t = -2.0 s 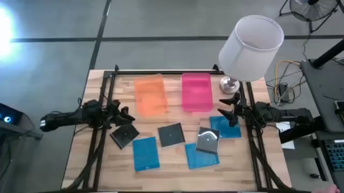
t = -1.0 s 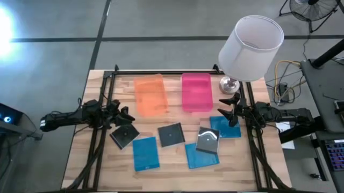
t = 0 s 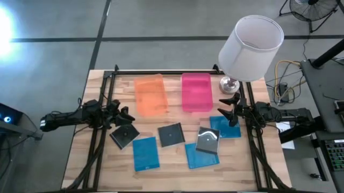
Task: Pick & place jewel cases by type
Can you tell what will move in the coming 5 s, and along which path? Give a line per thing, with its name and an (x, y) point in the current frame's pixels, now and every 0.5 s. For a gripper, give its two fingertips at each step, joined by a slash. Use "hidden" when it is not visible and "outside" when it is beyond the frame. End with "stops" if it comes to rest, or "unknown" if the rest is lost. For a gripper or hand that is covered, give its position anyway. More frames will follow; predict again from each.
robot's left gripper: (136, 121)/(134, 122) (136, 121)/(134, 122) (136, 118)/(134, 120) (135, 105)/(134, 105) (141, 105)/(140, 106) (161, 118)/(161, 120) (175, 121)/(177, 123) (188, 128)/(190, 130) (190, 135)/(192, 138) (191, 135)/(193, 138) (192, 133)/(195, 136)
robot's right gripper: (217, 109)/(219, 101) (219, 102)/(217, 103) (215, 102)/(215, 105) (222, 124)/(228, 124) (221, 138)/(228, 140) (218, 141)/(225, 143) (215, 140)/(221, 141) (215, 138)/(220, 139) (211, 140)/(216, 140) (210, 141)/(213, 141) (208, 140)/(209, 140)

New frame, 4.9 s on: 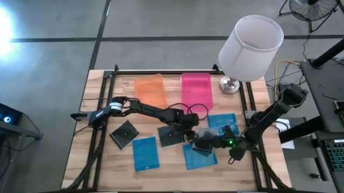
black jewel case: (205, 141) (204, 131) (203, 98) (197, 90) (193, 95) stops
robot's left gripper: (192, 135)/(194, 138) (186, 119)/(189, 123) (171, 103)/(174, 106) (168, 104)/(171, 108) (158, 106)/(161, 108) (153, 113)/(156, 116) (150, 131)/(153, 133) (154, 134)/(157, 136) (156, 135)/(159, 138) stops
robot's right gripper: (208, 140)/(209, 140) (208, 131)/(208, 131) (207, 97)/(207, 97) (198, 88)/(198, 88) (195, 91)/(199, 92) (195, 98)/(202, 94) (186, 127)/(193, 124) (182, 134)/(188, 131) (176, 139)/(182, 136) (172, 133)/(177, 129) (169, 139)/(174, 135)

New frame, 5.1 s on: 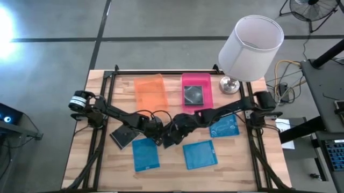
black jewel case: (170, 135) (168, 131) (205, 111) (201, 105) (198, 99) (195, 96) stops
robot's left gripper: (158, 134)/(161, 136) (157, 130)/(160, 133) (156, 114)/(159, 116) (153, 106)/(155, 107) (148, 101)/(151, 103) (146, 99)/(148, 102) (146, 98)/(148, 101) (146, 95)/(148, 97) (146, 94)/(149, 95) (151, 99)/(154, 99) (152, 112)/(154, 114)
robot's right gripper: (169, 139)/(174, 135) (175, 134)/(175, 134) (206, 116)/(206, 116) (198, 94)/(198, 95) (193, 92)/(194, 93) (185, 96)/(189, 101) (185, 110)/(191, 110) (209, 109)/(210, 105) (204, 106)/(204, 106) (189, 99)/(189, 99) (203, 115)/(203, 115)

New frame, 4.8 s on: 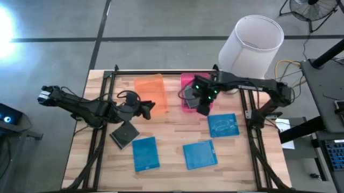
black jewel case: (125, 135) (125, 135) (125, 135) (125, 135) (125, 135) (127, 135) (129, 136) (129, 136) (130, 135) (135, 132) (142, 130)
robot's left gripper: (152, 102)/(155, 103) (134, 127)/(137, 130) (119, 124)/(124, 127) (121, 119)/(126, 120) (121, 120)/(126, 119) (127, 120)/(131, 119) (140, 119)/(145, 118) (119, 137)/(123, 141) (112, 139)/(113, 144) (124, 137)/(125, 142) (131, 131)/(135, 135)
robot's right gripper: (201, 106)/(201, 106) (195, 126)/(198, 122) (179, 124)/(183, 119) (175, 130)/(178, 125) (172, 126)/(177, 121) (175, 128)/(179, 123) (170, 129)/(174, 125) (169, 134)/(172, 128) (169, 134)/(172, 128) (169, 133)/(172, 128) (165, 133)/(170, 130)

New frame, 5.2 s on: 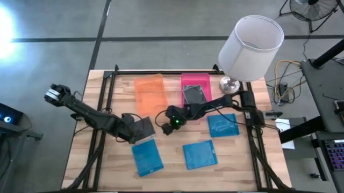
black jewel case: (142, 130) (142, 130) (141, 132) (139, 133) (136, 135) (135, 136) (137, 136) (139, 137) (142, 138) (148, 138) (151, 138)
blue disc case: (147, 158) (147, 158) (147, 158) (148, 159) (148, 161) (148, 161) (148, 161) (149, 165) (150, 168) stops
robot's left gripper: (128, 131)/(132, 133) (131, 134)/(136, 135) (134, 137)/(138, 138) (130, 136)/(134, 138) (128, 137)/(132, 140) (119, 138)/(123, 140) (122, 142)/(126, 144) (131, 143)/(134, 145) (133, 143)/(136, 145) (135, 142)/(138, 144) (136, 142)/(140, 144)
robot's right gripper: (163, 132)/(168, 130) (158, 131)/(162, 127) (151, 136)/(155, 133) (148, 141)/(150, 137) (152, 133)/(155, 129) (150, 134)/(153, 130) (149, 135)/(152, 131) (150, 140)/(153, 136) (148, 141)/(147, 137) (143, 140)/(143, 135) (159, 129)/(163, 124)

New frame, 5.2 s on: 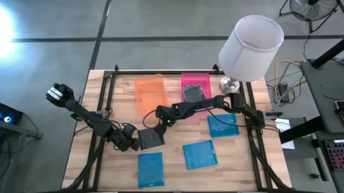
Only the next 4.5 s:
black jewel case: (151, 138) (149, 140) (144, 140) (147, 139) (147, 137) (156, 127) (176, 110) (198, 91) (195, 96) (195, 94)
robot's left gripper: (137, 143)/(140, 144) (137, 142)/(141, 144) (136, 142)/(140, 143) (137, 141)/(140, 142) (139, 139)/(143, 140) (139, 142)/(141, 144) (140, 136)/(143, 138) (141, 132)/(144, 134) stops
robot's right gripper: (158, 129)/(163, 124) (155, 138)/(158, 134) (142, 130)/(145, 126) (144, 138)/(146, 134) (148, 136)/(149, 135) (155, 129)/(155, 129) (189, 90)/(189, 90) (198, 90)/(198, 90) (195, 92)/(195, 92) (193, 83)/(195, 75)

